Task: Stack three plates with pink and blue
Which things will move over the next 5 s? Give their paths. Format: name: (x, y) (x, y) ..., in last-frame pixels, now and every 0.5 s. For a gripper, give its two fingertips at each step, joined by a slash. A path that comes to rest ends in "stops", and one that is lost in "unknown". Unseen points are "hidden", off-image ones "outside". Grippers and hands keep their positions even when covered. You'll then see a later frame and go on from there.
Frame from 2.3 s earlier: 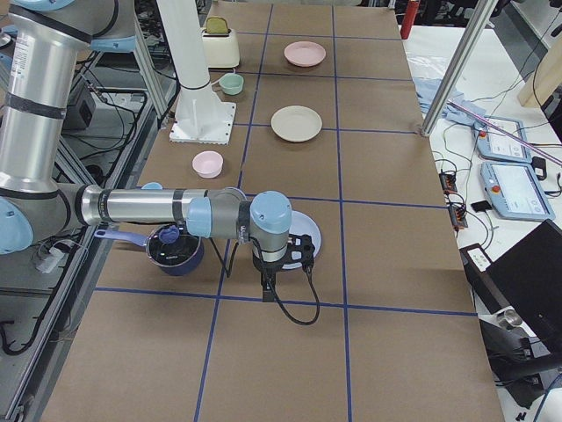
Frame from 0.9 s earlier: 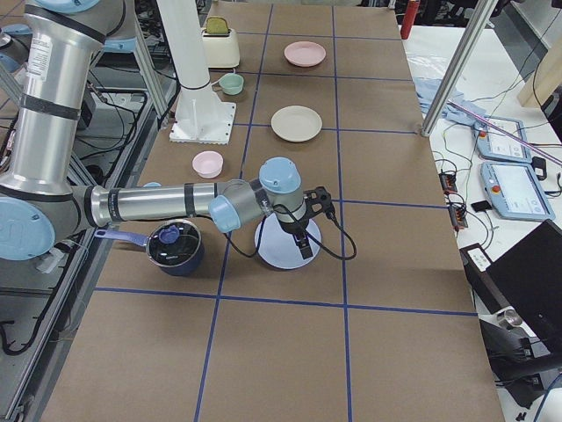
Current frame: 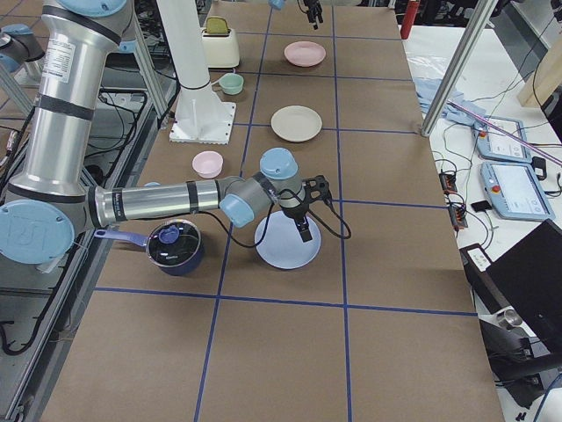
pink plate: (305, 54) (305, 54) (304, 54) (301, 54) (300, 65) (298, 82) (297, 100) (297, 108) (297, 116) (297, 122) (297, 122)
robot's left gripper: (318, 29)/(314, 36) (311, 43)/(309, 48) (310, 45)/(308, 49) (308, 46)/(307, 47) (306, 40)/(306, 41) (305, 52)/(305, 52) (298, 88)/(298, 89) (293, 99)/(293, 100) (296, 102)/(296, 102) (298, 98)/(298, 101) (309, 72)/(304, 79)
robot's right gripper: (300, 215)/(308, 238) (300, 215)/(308, 239) (300, 215)/(308, 238) (299, 215)/(308, 238) (299, 215)/(307, 238) (297, 216)/(305, 240) (296, 217)/(304, 241) (296, 218)/(304, 242) (296, 218)/(304, 241) (296, 217)/(304, 241) (290, 220)/(298, 245)

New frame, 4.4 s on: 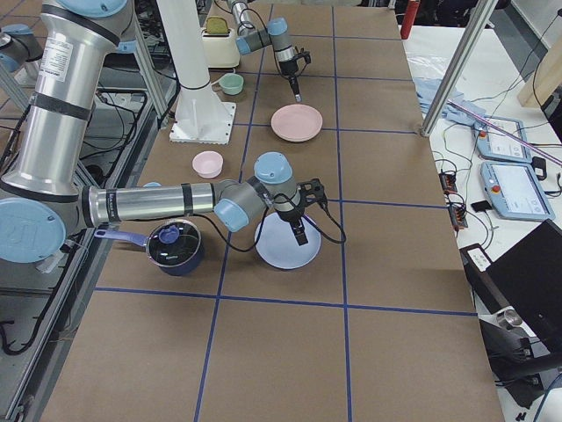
light blue plate: (288, 239) (288, 239) (288, 239) (288, 239) (288, 239) (289, 233) (290, 225) (299, 180) (309, 135) (305, 115) (300, 112)
robot's left gripper: (298, 99)/(298, 102) (307, 77)/(303, 83) (319, 42)/(310, 49) (321, 33)/(312, 41) (321, 33)/(312, 41) (321, 33)/(312, 41) (322, 32)/(313, 39) (330, 7)/(321, 16) outside outside outside
robot's right gripper: (296, 218)/(304, 241) (292, 219)/(300, 243) (285, 234)/(289, 260) (284, 249)/(285, 273) (284, 258)/(285, 279) (286, 263)/(286, 272) (293, 248)/(294, 250) (319, 194)/(319, 196) (316, 153)/(316, 155) (305, 132)/(305, 133) (296, 130)/(296, 131)

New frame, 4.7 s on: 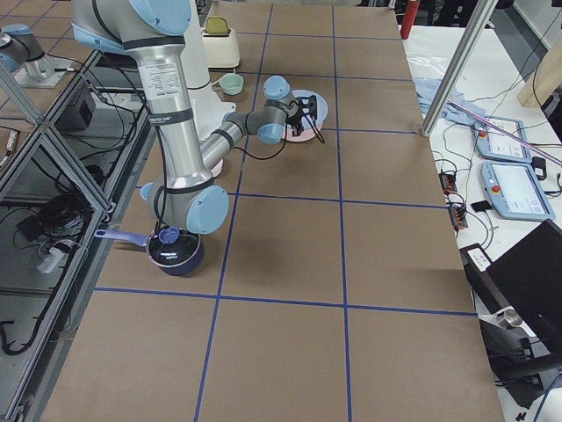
robot's right gripper: (300, 129)/(300, 130) (295, 132)/(295, 133) (298, 131)/(298, 132) (301, 131)/(301, 137) (302, 124)/(302, 141) (320, 143)/(325, 161) (329, 202)/(339, 225) (304, 263)/(309, 293) (294, 274)/(299, 305) (287, 275)/(292, 305) (284, 279)/(288, 310)

